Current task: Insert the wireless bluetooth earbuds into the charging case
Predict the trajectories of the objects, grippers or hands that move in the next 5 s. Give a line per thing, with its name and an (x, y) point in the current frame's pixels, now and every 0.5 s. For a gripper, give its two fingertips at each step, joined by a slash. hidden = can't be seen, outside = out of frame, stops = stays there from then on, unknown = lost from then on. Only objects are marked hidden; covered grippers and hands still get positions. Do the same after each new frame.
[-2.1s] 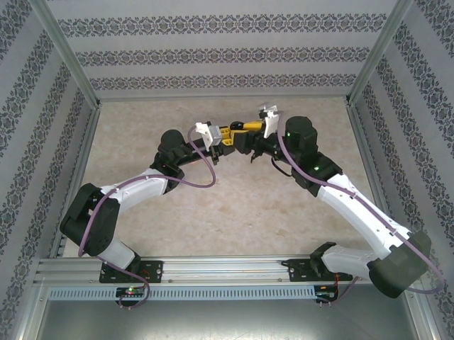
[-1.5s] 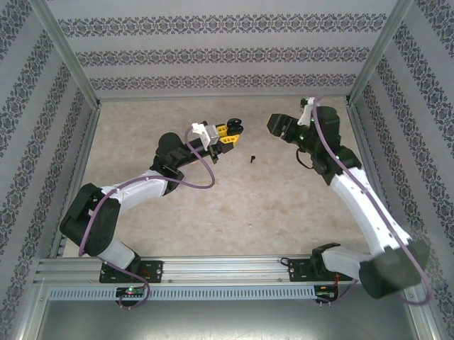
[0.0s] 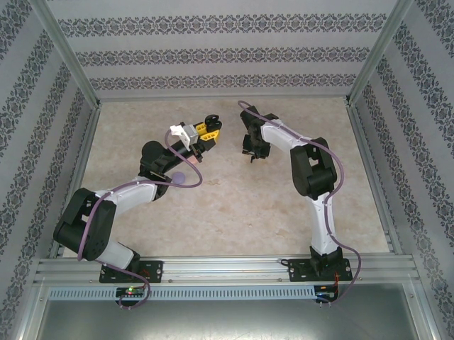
black round charging case: (213, 123) (211, 123) (211, 123) (211, 123) (216, 125) (224, 127) (230, 128) stops
black wireless earbud: (253, 159) (252, 159) (251, 159) (251, 159) hidden hidden hidden hidden hidden hidden (233, 130)
robot's left gripper: (215, 126)/(218, 130) (214, 126)/(217, 130) (214, 126)/(217, 130) (214, 126)/(216, 130) (216, 127)/(219, 131) (227, 132)/(229, 137) (234, 132)/(235, 137) stops
robot's right gripper: (250, 154)/(259, 156) (248, 156)/(256, 158) (250, 157)/(255, 158) (254, 156)/(256, 157) (259, 119)/(262, 120) (257, 110)/(260, 110) (244, 120)/(248, 119) (236, 124)/(239, 123) (234, 124)/(237, 123) (230, 127)/(240, 122) (260, 107)/(276, 105)

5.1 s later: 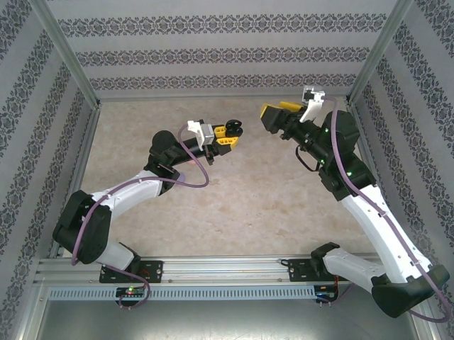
black round charging case: (233, 128) (238, 132) (243, 135) (245, 137) (245, 138) (246, 140) (245, 137) (240, 140) (242, 150) (244, 160) (243, 161)
black wireless earbud: (233, 130) (238, 133) (242, 137) (244, 139) (245, 139) hidden hidden hidden hidden hidden hidden
robot's left gripper: (236, 133)/(238, 137) (241, 138)/(242, 142) (245, 142)/(247, 147) (247, 142)/(248, 146) (247, 142)/(248, 146) (249, 144)/(250, 148) (247, 139)/(249, 143) (241, 143)/(243, 146) (243, 158)/(246, 159) (246, 164)/(248, 164) (243, 167)/(246, 166)
robot's right gripper: (264, 106)/(279, 105) (254, 111)/(269, 114) (242, 104)/(255, 108) (236, 113)/(248, 116) (238, 119)/(244, 120) (248, 133)/(252, 133) (275, 131)/(286, 134) (282, 150)/(295, 154) stops

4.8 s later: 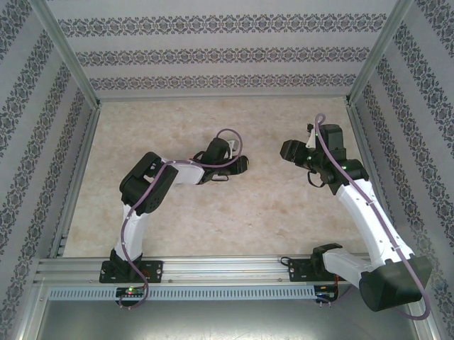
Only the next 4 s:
robot's left gripper: (244, 166)/(247, 166) (242, 166)/(250, 166) (225, 166)/(238, 166) (198, 138)/(221, 142) (149, 141)/(179, 146) (125, 151)/(153, 152) (134, 167)/(159, 169) (139, 156)/(163, 159) (136, 158)/(160, 159)
robot's right gripper: (284, 148)/(298, 153) (284, 148)/(298, 153) (285, 146)/(300, 152) (287, 145)/(310, 153) (313, 138)/(342, 147) (309, 153)/(337, 158) (298, 156)/(324, 158) (297, 156)/(321, 157) (296, 153)/(321, 154)

